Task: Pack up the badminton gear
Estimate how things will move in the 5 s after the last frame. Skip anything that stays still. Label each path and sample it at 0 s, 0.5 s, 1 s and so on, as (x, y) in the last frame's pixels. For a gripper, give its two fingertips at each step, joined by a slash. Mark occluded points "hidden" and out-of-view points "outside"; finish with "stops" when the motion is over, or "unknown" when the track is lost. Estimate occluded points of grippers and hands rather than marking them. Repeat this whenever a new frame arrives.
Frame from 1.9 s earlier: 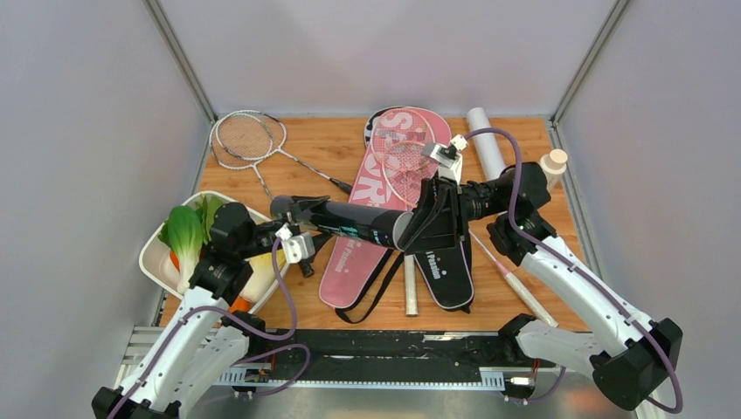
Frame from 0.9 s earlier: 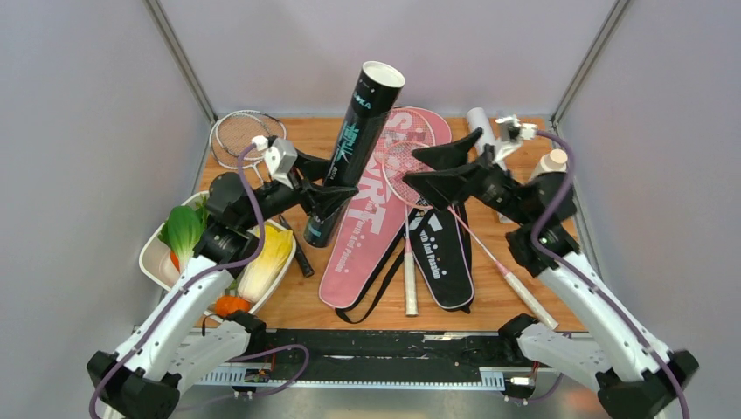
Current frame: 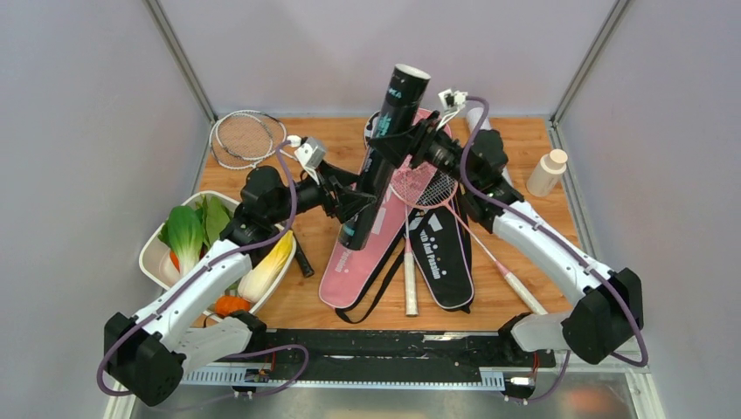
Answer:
black shuttlecock tube: (383, 157) (464, 125) (477, 159) (489, 169) stops
white shuttlecock tube: (493, 164) (493, 164) (501, 163) (512, 162) stops
robot's left gripper: (360, 178)/(375, 197) (328, 186)/(351, 200) (313, 195)/(337, 211) (311, 195)/(336, 210) (309, 205)/(333, 218) (311, 221)/(331, 230) (310, 225)/(330, 233) (307, 229)/(327, 237) (316, 233)/(333, 240) (321, 238)/(337, 246) (340, 239)/(358, 244)
robot's right gripper: (372, 138)/(385, 131) (452, 103)/(473, 104) (459, 136)/(480, 132) (464, 148)/(492, 140) (432, 172)/(453, 172) (403, 233)/(416, 232) (431, 206)/(444, 207) (427, 199)/(443, 199) (396, 226)/(409, 224) (405, 230)/(406, 230) (396, 222)/(396, 222)

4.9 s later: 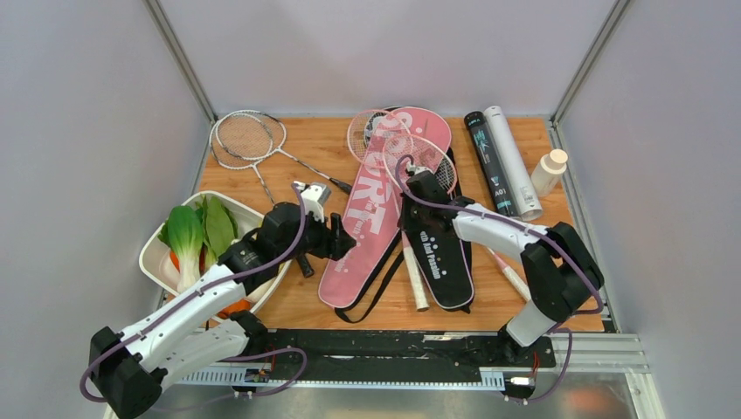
pink badminton racket: (396, 205) (382, 202) (380, 194) (379, 184) (398, 173) (384, 148) (390, 145) (412, 139) (448, 163) (463, 202) (464, 234)
pink badminton racket: (465, 221) (468, 220) (474, 218) (481, 218) stops
robot's left gripper: (337, 236)/(356, 242) (350, 255)/(367, 257) (360, 253)/(376, 256) (365, 261)/(373, 263) (365, 260)/(368, 261) (373, 241)/(375, 241) (376, 242)/(378, 241) (362, 243)/(372, 245) (351, 253)/(369, 261) (363, 260)/(379, 273) (375, 267)/(375, 267)
robot's right gripper: (399, 224)/(400, 224) (383, 222)/(383, 222) (375, 211)/(376, 211) (371, 208)/(372, 208) (364, 222)/(372, 226) (370, 223)/(372, 222) (366, 216)/(367, 217) (380, 209)/(380, 211) (422, 233)/(424, 235) (445, 271)/(448, 273) (455, 302)/(458, 303)

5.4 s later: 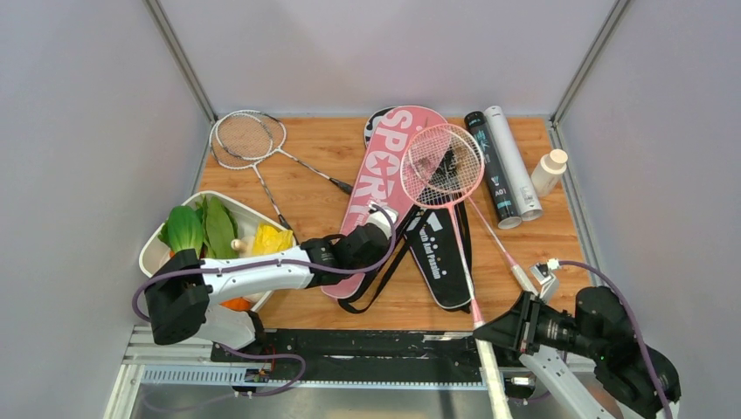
pink badminton racket: (465, 262) (457, 275) (453, 281) (453, 284) (456, 282) (454, 284) (451, 285) (465, 266) (482, 234) (474, 235) (443, 259)
pink racket bag: (383, 196) (382, 186) (379, 178) (375, 177) (372, 176) (368, 177) (366, 177) (372, 184) (374, 187) (373, 186) (374, 180)
robot's left gripper: (378, 254)/(378, 254) (367, 236)/(367, 236) (357, 209)/(357, 209) (342, 207)/(342, 207) (339, 206)/(339, 206) (340, 208)/(340, 208) (336, 205)/(336, 205) (344, 219)/(344, 219) (354, 236)/(371, 248) (360, 223)/(360, 223) (360, 192)/(360, 192)
robot's right gripper: (475, 333)/(478, 334) (473, 346)/(476, 348) (468, 348)/(471, 350) (471, 349)/(473, 351) (472, 347)/(474, 349) (468, 345)/(471, 347) (466, 346)/(468, 348) (466, 329)/(469, 332) (471, 293)/(473, 296) (466, 293)/(468, 295) (453, 323)/(456, 325)

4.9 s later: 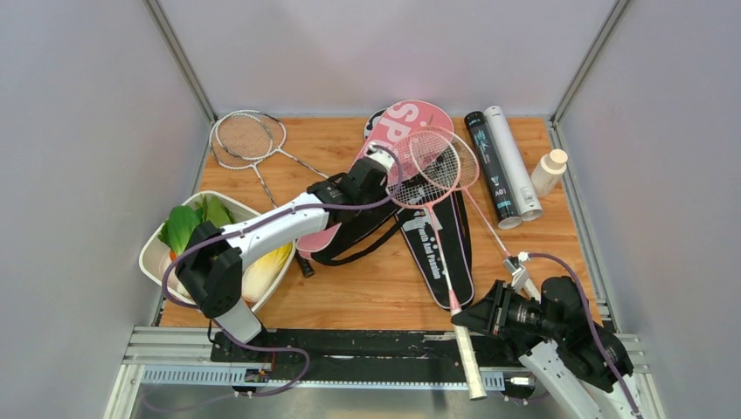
pink badminton racket: (442, 257) (445, 271) (436, 277) (426, 261) (421, 232) (406, 209) (387, 202) (372, 204) (382, 206) stops
pink racket bag: (374, 181) (371, 175) (369, 175) (370, 183) (376, 190) (378, 195) (371, 198) (364, 203) stops
robot's left gripper: (362, 196)/(362, 196) (349, 174)/(349, 174) (346, 170)/(346, 170) (356, 195)/(356, 195) (371, 208)/(371, 208) (376, 221)/(376, 221) (371, 223)/(371, 223) (367, 229)/(367, 229) (368, 233)/(368, 233) (366, 242)/(366, 242) (365, 247)/(365, 247)
robot's right gripper: (452, 320)/(455, 322) (460, 343)/(462, 344) (463, 352)/(465, 353) (440, 310)/(441, 313) (426, 275)/(428, 279) (405, 246)/(407, 250) (379, 232)/(382, 235) (369, 211)/(376, 220) (374, 225)/(390, 230) (396, 267)/(413, 267) (398, 283)/(409, 285)

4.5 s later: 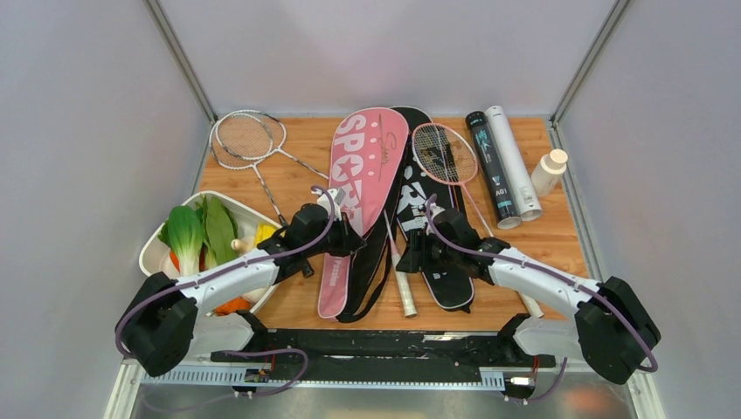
pink badminton racket: (383, 208) (382, 210) (375, 211) (366, 211) (361, 211) hidden hidden hidden hidden hidden hidden
pink badminton racket: (479, 213) (479, 213) (479, 213) (480, 213) (480, 213) (480, 213) (480, 213) (480, 213) (470, 216) (450, 225) (417, 235)
robot's right gripper: (397, 268)/(413, 268) (397, 283)/(409, 285) (385, 282)/(387, 283) (359, 275)/(360, 276) (343, 265)/(344, 267) (353, 257)/(364, 261) (424, 207)/(442, 209) (461, 195)/(477, 195) (466, 201)/(469, 201) (447, 208)/(448, 208) (408, 216)/(426, 219)

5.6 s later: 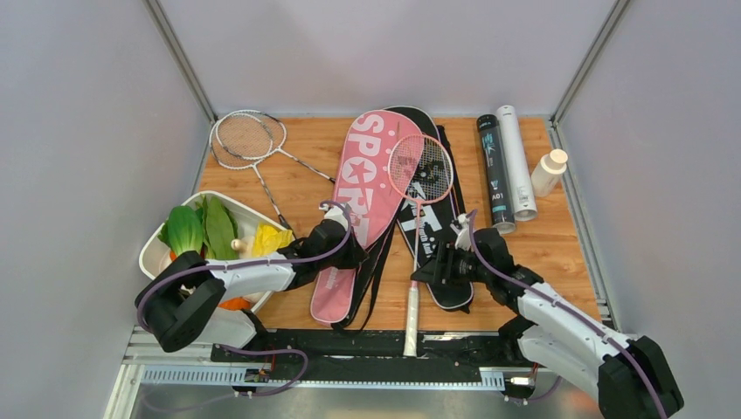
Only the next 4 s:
pink badminton racket: (417, 241) (417, 241) (417, 240) (411, 232) (421, 224) (439, 235) (444, 241) stops
pink racket bag: (366, 211) (366, 211) (366, 211) (367, 211) (369, 207) (374, 198) stops
robot's left gripper: (368, 255)/(368, 255) (368, 255)/(368, 255) (368, 255)/(368, 255) (370, 256)/(370, 256) (376, 247)/(376, 247) (378, 215)/(378, 215) stops
robot's right gripper: (411, 277)/(424, 279) (406, 293)/(420, 297) (400, 291)/(413, 296) (404, 286)/(406, 287) (419, 278)/(421, 280) (436, 294)/(440, 296) stops

